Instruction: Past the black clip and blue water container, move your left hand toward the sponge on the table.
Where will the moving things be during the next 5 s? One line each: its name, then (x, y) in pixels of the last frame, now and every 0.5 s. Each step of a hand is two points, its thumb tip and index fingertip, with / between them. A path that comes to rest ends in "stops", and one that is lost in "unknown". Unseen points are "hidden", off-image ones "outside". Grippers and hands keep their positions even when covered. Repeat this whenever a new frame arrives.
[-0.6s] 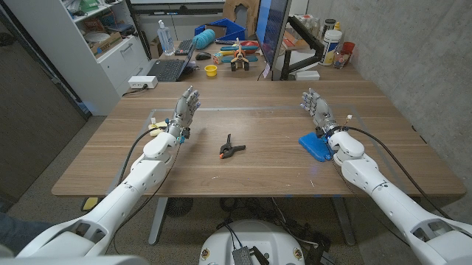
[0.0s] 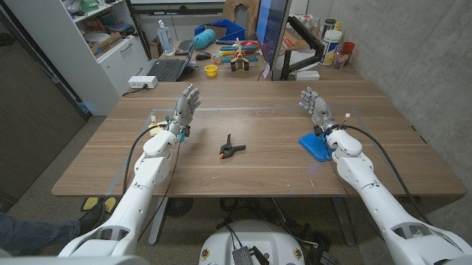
left robot hand: (192, 85)/(198, 90) (189, 85)/(195, 90) (186, 86)/(191, 90) (183, 87)/(189, 91) (180, 89)/(185, 92) (176, 91)/(181, 94) (173, 93)/(177, 96) (170, 93)/(175, 96) (167, 95)/(170, 97) (162, 96)/(165, 98) (158, 96)/(159, 98)

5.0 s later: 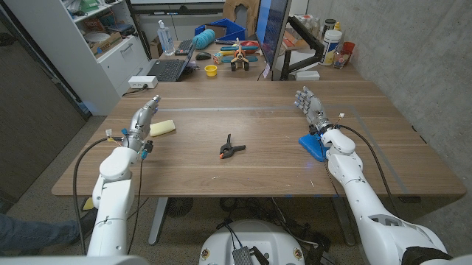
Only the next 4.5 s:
left robot hand: (158, 96)/(159, 98) (156, 97)/(156, 98) (155, 98)/(154, 99) (153, 99)/(150, 99) (157, 100)/(150, 99) (160, 101)/(150, 99) (162, 103)/(151, 99) (163, 105)/(152, 99) (165, 108)/(154, 101) (168, 110)/(157, 104)

